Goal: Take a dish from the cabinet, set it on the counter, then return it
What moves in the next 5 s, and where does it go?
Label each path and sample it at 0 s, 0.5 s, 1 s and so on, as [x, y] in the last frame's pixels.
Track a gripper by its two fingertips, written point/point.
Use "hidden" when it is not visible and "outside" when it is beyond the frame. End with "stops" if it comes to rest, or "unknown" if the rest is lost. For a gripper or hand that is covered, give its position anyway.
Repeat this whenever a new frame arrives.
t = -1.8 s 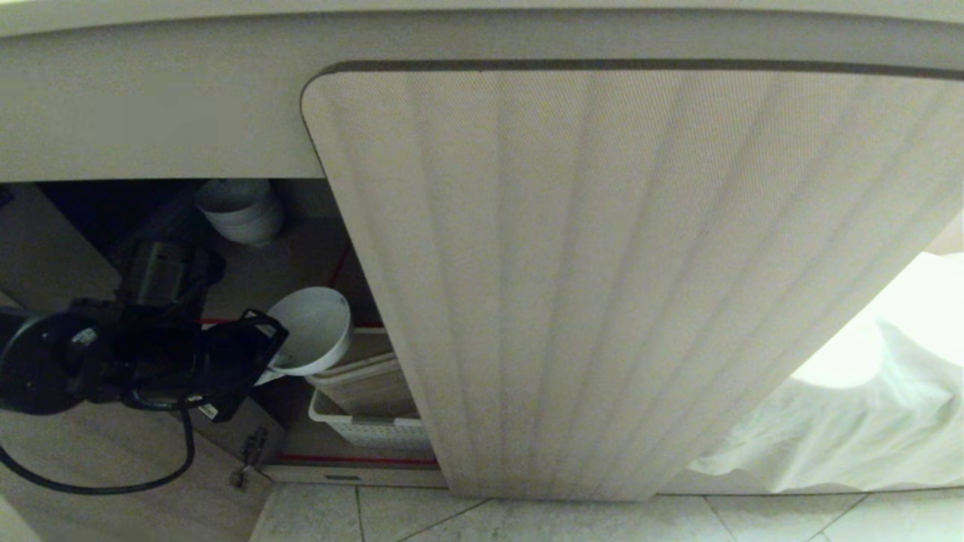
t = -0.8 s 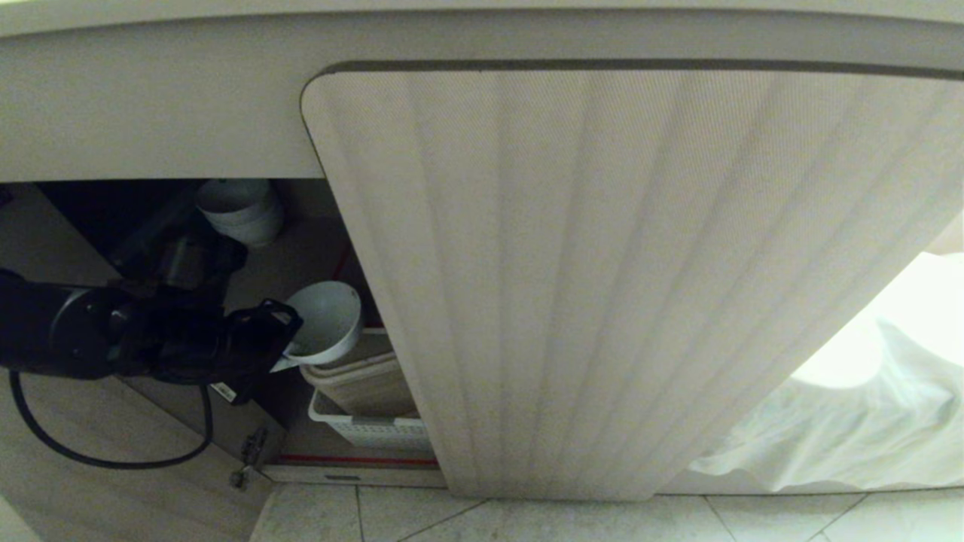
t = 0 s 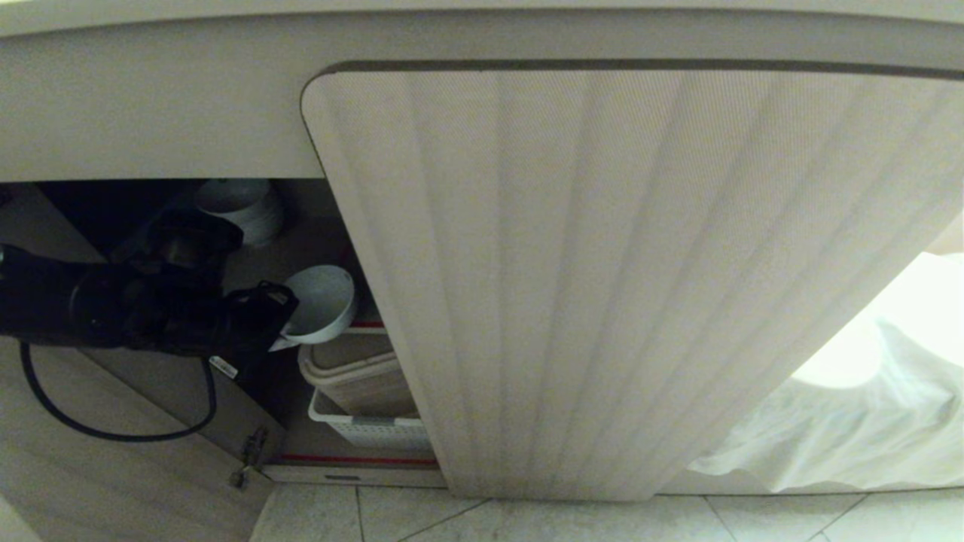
white bowl: [315, 306] [320, 291] [324, 282] [326, 282] [328, 280] [328, 278] [328, 277] [328, 284] stops
robot's left gripper: [288, 335]/[293, 329] [293, 320]/[296, 314] [296, 311]/[299, 305] [298, 309]/[302, 304] [300, 308]/[304, 302] [301, 303]/[305, 297] [301, 304]/[305, 298] [297, 310]/[309, 292] [289, 318]/[318, 277] [285, 319]/[320, 270] [285, 297]/[318, 246]

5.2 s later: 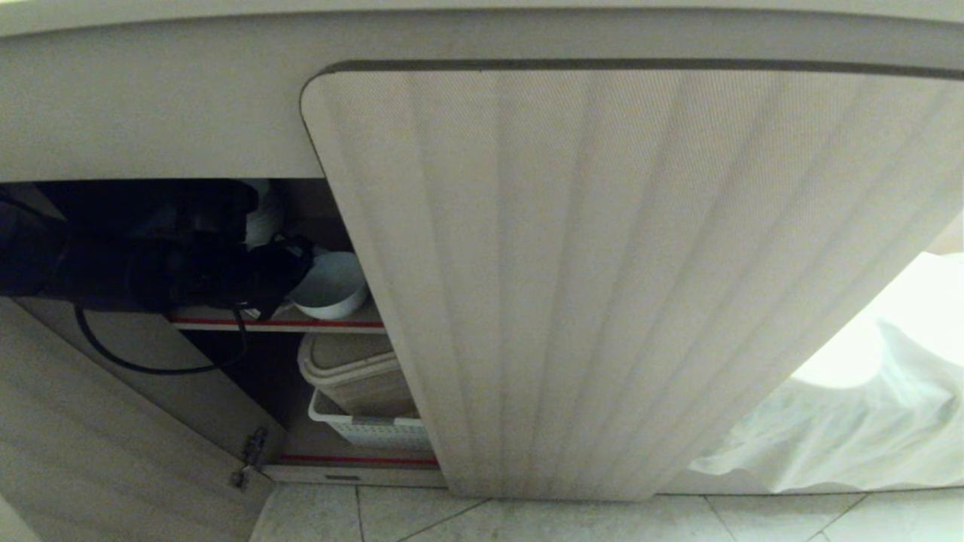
robot's left gripper: [281, 299]/[314, 248] [273, 293]/[306, 240] [269, 272]/[299, 218] [265, 276]/[295, 220] [255, 285]/[288, 229] [253, 277]/[274, 243] [256, 264]/[257, 262] [250, 273]/[251, 271] [239, 278]/[240, 276] [223, 290]/[225, 288] [205, 304]/[206, 302]

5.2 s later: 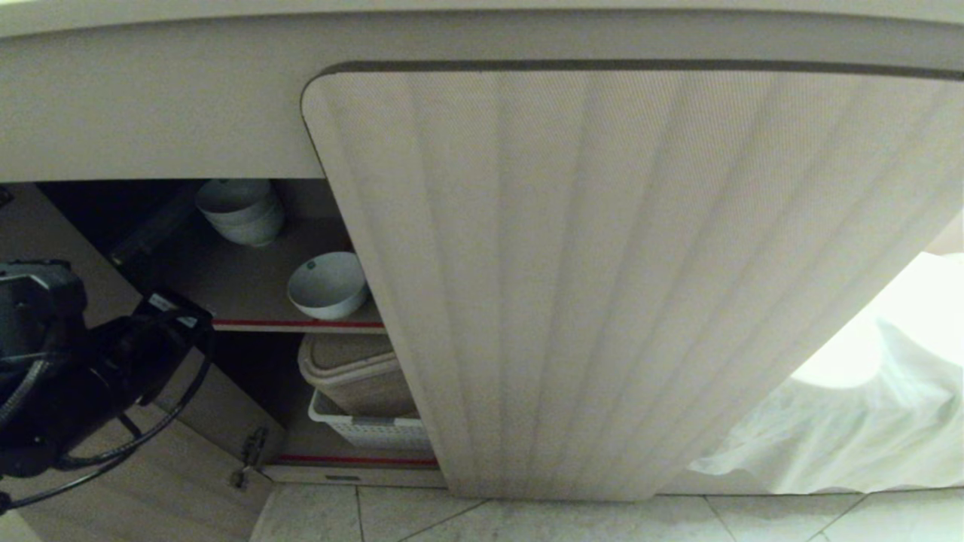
white bowl: [328, 286] [328, 286] [328, 286] [328, 286] [328, 286] [328, 286] [328, 286] [328, 286] [329, 285] [335, 275] [351, 240]
beige ribbed cabinet door: [83, 449] [83, 449] [83, 449] [83, 449] [83, 449] [83, 449] [83, 449] [83, 449] [83, 447] [86, 432] [93, 377]
robot's left gripper: [198, 311]/[199, 309] [179, 332]/[181, 331] [154, 353]/[156, 352] [126, 372]/[128, 371] [111, 412]/[114, 411] [85, 490]/[89, 490] outside outside stops

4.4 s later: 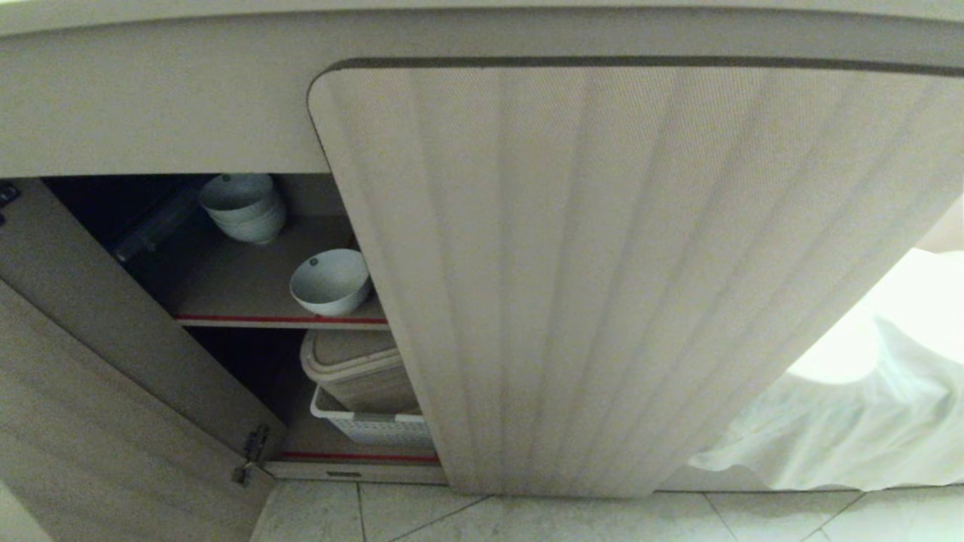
white bowl: [331, 282] [348, 247] [365, 213] [378, 182] [385, 166] [387, 161] [387, 161] [398, 162] [411, 162] [424, 161] [448, 162]
beige ribbed cabinet door: [84, 443] [91, 388] [99, 333] [113, 278] [131, 241] [139, 230] [139, 230] [148, 232] [159, 233] [173, 231] [199, 227]

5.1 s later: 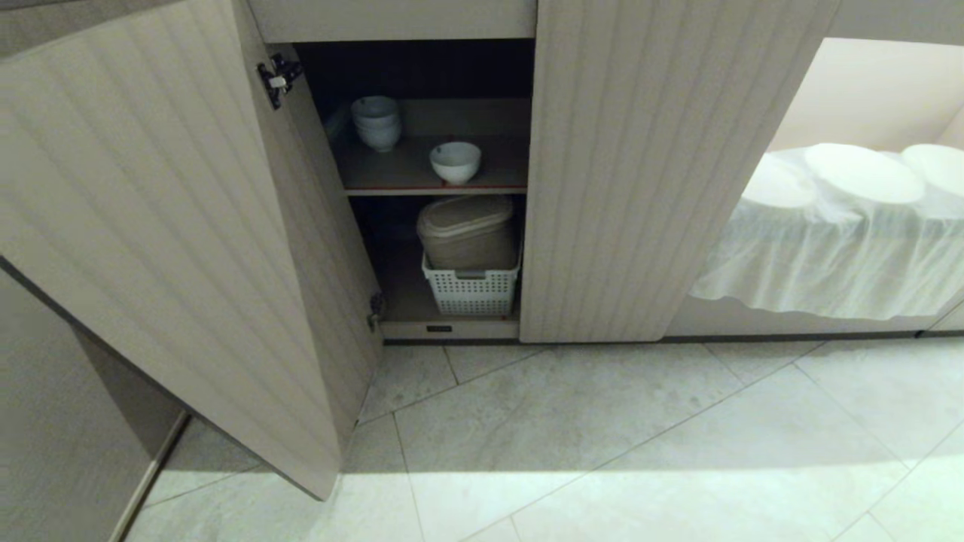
white bowl: [455, 163] [499, 164] [531, 163] [541, 163] stops
beige ribbed cabinet door: [206, 226] [255, 218] [302, 212] [321, 211] [321, 211] [321, 211] [321, 211] [321, 211] [321, 211] [326, 211] [353, 211]
robot's left gripper: outside outside outside outside outside outside [38, 459]/[41, 460] [122, 297]/[124, 297] [194, 247]/[196, 246] [231, 235]/[232, 234] [278, 248]/[279, 247]

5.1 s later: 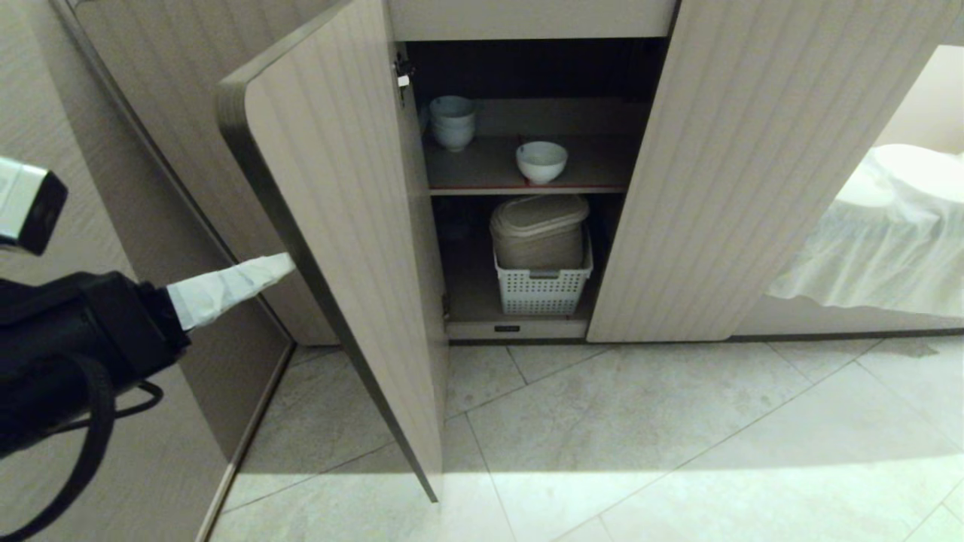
beige ribbed cabinet door: [357, 211] [367, 211] [393, 212] [417, 214] [452, 211] [481, 203] [509, 194] [534, 185] [538, 175] [536, 170] [535, 166]
robot's left gripper: [282, 249]/[283, 249] [310, 228]/[311, 227] [360, 235]/[361, 235] [396, 223]/[397, 223] [438, 207]/[440, 207] [473, 185]/[475, 185] [524, 169]/[525, 169] [535, 178]/[536, 178] [532, 156]/[534, 156] [526, 190]/[528, 190] [521, 210]/[522, 210]

